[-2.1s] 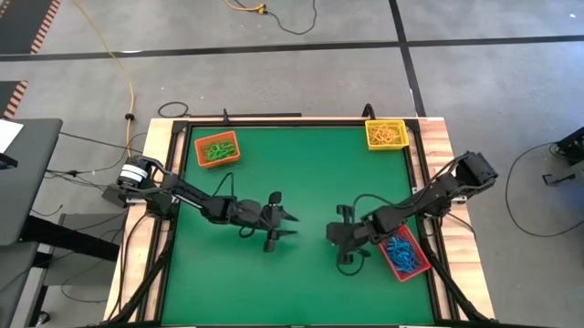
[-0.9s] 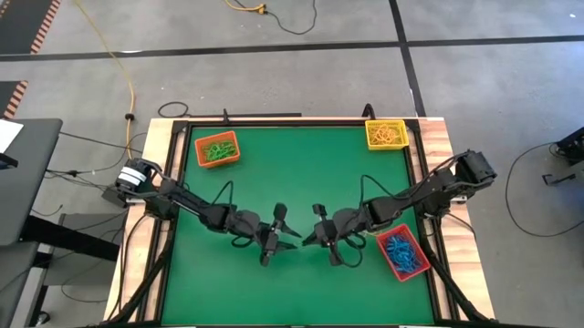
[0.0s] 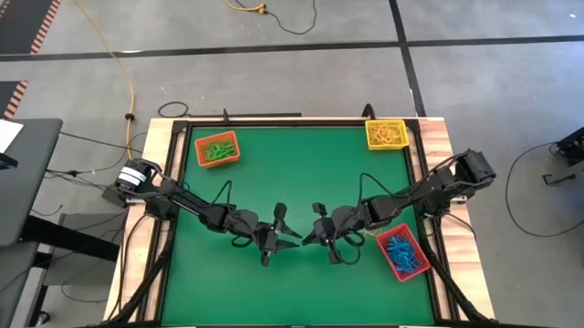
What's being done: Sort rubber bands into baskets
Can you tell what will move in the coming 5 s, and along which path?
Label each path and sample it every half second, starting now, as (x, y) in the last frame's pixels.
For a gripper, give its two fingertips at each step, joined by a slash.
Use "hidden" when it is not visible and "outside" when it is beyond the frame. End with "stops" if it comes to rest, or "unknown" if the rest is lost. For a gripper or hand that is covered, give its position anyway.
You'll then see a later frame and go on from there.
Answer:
green rubber band: (300, 244) (300, 244) (302, 237) hidden hidden hidden hidden hidden (220, 151) stops
robot's left gripper: (301, 238)/(299, 245) (300, 242)/(300, 242) (300, 235)/(300, 235) (280, 191)/(280, 191) (235, 150)/(235, 150) (217, 147)/(218, 147) (211, 144)/(218, 150) (239, 147)/(246, 155) (273, 177)/(276, 188) (289, 205)/(290, 216) (291, 207)/(291, 218)
robot's right gripper: (303, 244)/(303, 243) (303, 243)/(303, 243) (305, 235)/(304, 226) (310, 229)/(311, 214) (312, 227)/(312, 213) (312, 227)/(313, 213) (312, 228)/(312, 213) (312, 228)/(313, 213) (327, 229)/(328, 215) (361, 230)/(364, 217) (366, 239)/(368, 228)

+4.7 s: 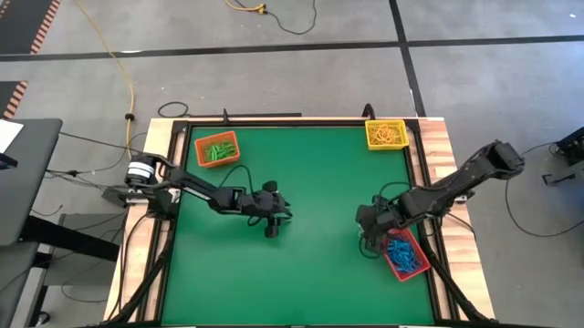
yellow rubber band: hidden hidden hidden (318, 236) (314, 229) (309, 222) (308, 210) (316, 176) hidden (383, 135) hidden
robot's left gripper: (290, 206)/(291, 217) (291, 207)/(291, 219) (292, 207)/(293, 218) (305, 212)/(304, 224) (310, 215)/(308, 229) (314, 223)/(309, 237) (312, 208)/(312, 222) (305, 213)/(304, 227) (300, 236)/(297, 249) (297, 243)/(295, 257) (297, 243)/(295, 257)
robot's right gripper: (363, 237)/(365, 224) (366, 239)/(368, 230) (358, 233)/(358, 233) (329, 231)/(329, 231) (315, 225)/(315, 225) (306, 222)/(306, 222) (306, 209)/(306, 209) (316, 173)/(316, 173) (346, 133)/(346, 133) (379, 110)/(380, 110) (386, 114)/(387, 114)

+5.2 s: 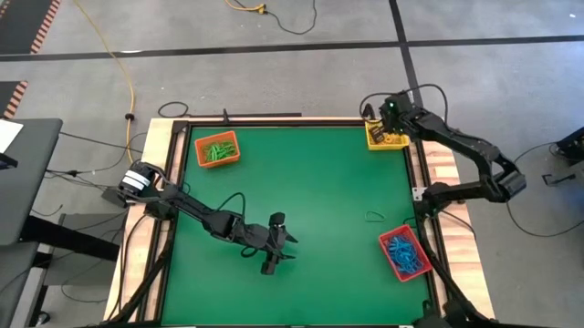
robot's left gripper: (297, 243)/(295, 257) (297, 244)/(295, 258) (297, 244)/(294, 258) (297, 244)/(294, 258) (297, 242)/(295, 256) (297, 242)/(295, 256) (298, 240)/(296, 254) (298, 239)/(296, 253) (298, 239)/(296, 253) (298, 239)/(296, 253) (304, 230)/(303, 244)
robot's right gripper: (385, 121)/(385, 121) (379, 137)/(380, 136) (377, 134)/(383, 131) (378, 134)/(388, 128) (379, 137)/(389, 131) (378, 161)/(385, 154) (372, 193)/(377, 184) (372, 217)/(377, 208) (373, 216)/(377, 208) (370, 213)/(370, 212) (340, 217)/(340, 217)

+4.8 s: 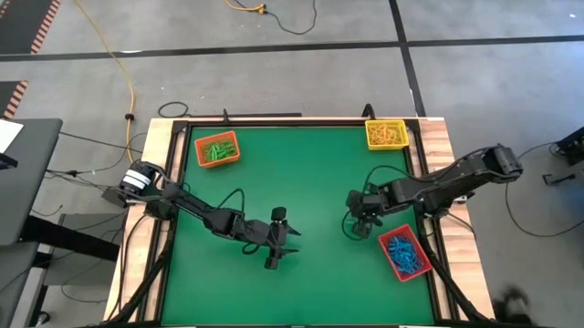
green rubber band: hidden (332, 211) (316, 208) (309, 206) (309, 207) (305, 205) (287, 190) hidden hidden (225, 148) (225, 148)
robot's left gripper: (300, 235)/(299, 249) (308, 219)/(308, 233) (309, 204)/(311, 217) (309, 202)/(312, 213) (310, 211)/(310, 212) (306, 210)/(306, 210) (284, 186)/(284, 186) (251, 159)/(251, 159) (231, 149)/(231, 149) stops
robot's right gripper: (352, 216)/(352, 215) (331, 208)/(331, 208) (316, 202)/(316, 202) (311, 204)/(311, 203) (312, 203)/(312, 203) (312, 205)/(313, 201) (312, 211)/(315, 197) stops

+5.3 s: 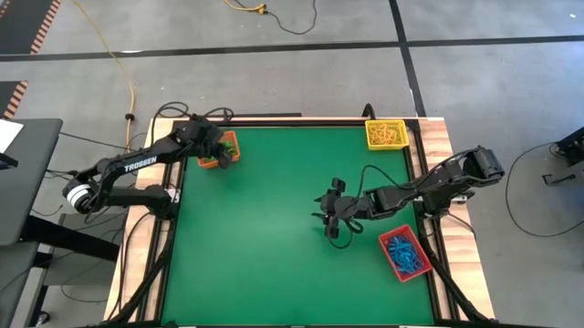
robot's left gripper: (228, 149)/(228, 149) (219, 148)/(223, 151) (218, 148)/(224, 152) (221, 144)/(227, 149) (222, 147)/(227, 154) (219, 157)/(223, 165) (227, 165)/(230, 174) (229, 169)/(232, 178) (232, 174)/(234, 183) stops
robot's right gripper: (312, 214)/(314, 201) (312, 215)/(314, 202) (312, 215)/(314, 202) (311, 214)/(314, 201) (313, 210)/(314, 196) (341, 194)/(342, 179) (367, 185)/(368, 170) (381, 179)/(383, 165) (374, 179)/(377, 166) (369, 178)/(372, 167) (367, 173)/(371, 164)

